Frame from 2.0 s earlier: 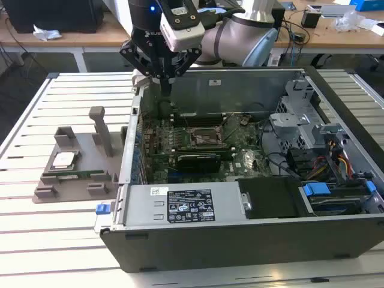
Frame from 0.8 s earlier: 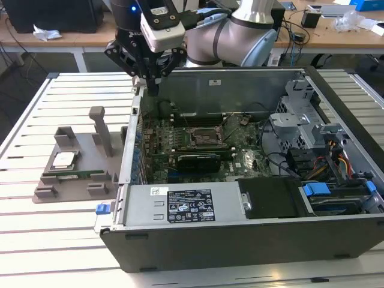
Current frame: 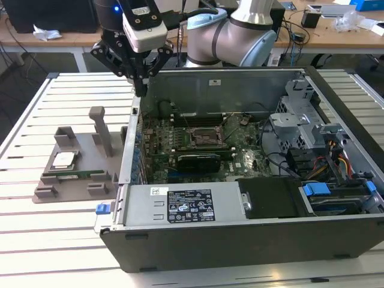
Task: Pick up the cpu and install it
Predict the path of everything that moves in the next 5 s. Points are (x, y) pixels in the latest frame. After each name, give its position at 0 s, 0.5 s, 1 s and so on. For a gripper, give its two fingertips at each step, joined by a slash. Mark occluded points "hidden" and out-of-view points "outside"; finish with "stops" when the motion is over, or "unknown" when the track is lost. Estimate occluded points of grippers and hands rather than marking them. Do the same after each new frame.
gripper: (144, 95)/(143, 95) (136, 95)/(136, 95) (128, 95)/(127, 95) (123, 96)/(123, 96) (117, 96)/(117, 96) (108, 96)/(107, 96) (100, 96)/(100, 96) (96, 96)/(95, 96) (90, 96)/(90, 96) (83, 96)/(82, 96) (78, 96)/(77, 96)

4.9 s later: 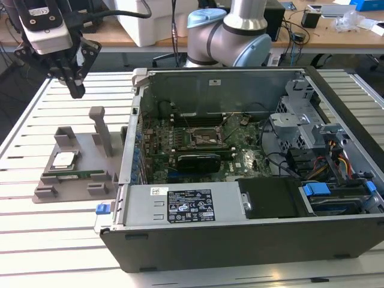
gripper: (79, 96)/(79, 96) (71, 96)/(71, 96) (64, 96)/(64, 96) (59, 97)/(58, 97) (53, 97)/(53, 97) (42, 97)/(42, 97) (35, 97)/(34, 97) (27, 97)/(27, 97) (19, 97)/(19, 97) (15, 97)/(15, 97) (15, 97)/(14, 97)

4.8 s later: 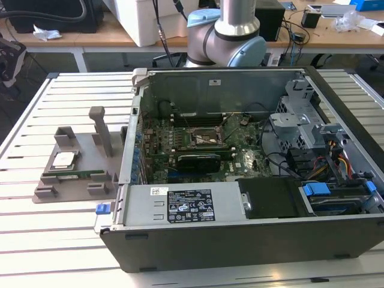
gripper: (15, 97)/(14, 97) (14, 97)/(14, 97) (14, 97)/(14, 97) (14, 97)/(14, 97) (14, 97)/(14, 97) (14, 97)/(14, 97) (14, 97)/(13, 97) (24, 97)/(2, 97) (27, 96)/outside (25, 98)/outside (26, 98)/outside

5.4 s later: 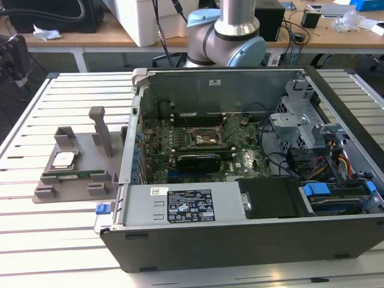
gripper: (26, 98)/outside (26, 98)/outside (28, 101)/outside (29, 104)/(0, 104) (30, 106)/(2, 106) (32, 108)/(3, 109) (33, 110)/(5, 111) (34, 112)/(6, 113) (36, 116)/(9, 117) (38, 118)/(10, 119) (39, 120)/(12, 121)

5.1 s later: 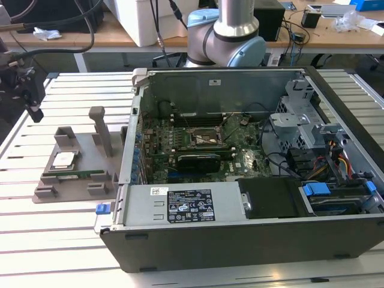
gripper: (39, 121)/(12, 122) (40, 123)/(14, 124) (42, 126)/(16, 127) (43, 128)/(17, 129) (45, 131)/(19, 132) (47, 134)/(22, 135) (49, 137)/(24, 138) (51, 140)/(26, 141) (53, 141)/(29, 142) (56, 141)/(32, 142) (58, 143)/(34, 145)

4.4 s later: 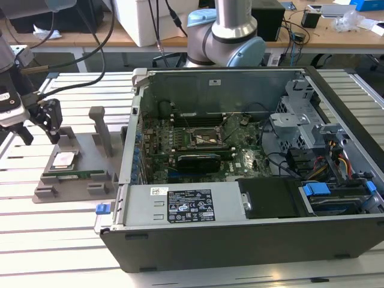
gripper: (55, 141)/(31, 142) (58, 143)/(34, 145) (58, 144)/(34, 147) (60, 145)/(35, 149) (66, 148)/(42, 152) (69, 152)/(46, 155) (72, 154)/(49, 157) (73, 156)/(51, 158) stops

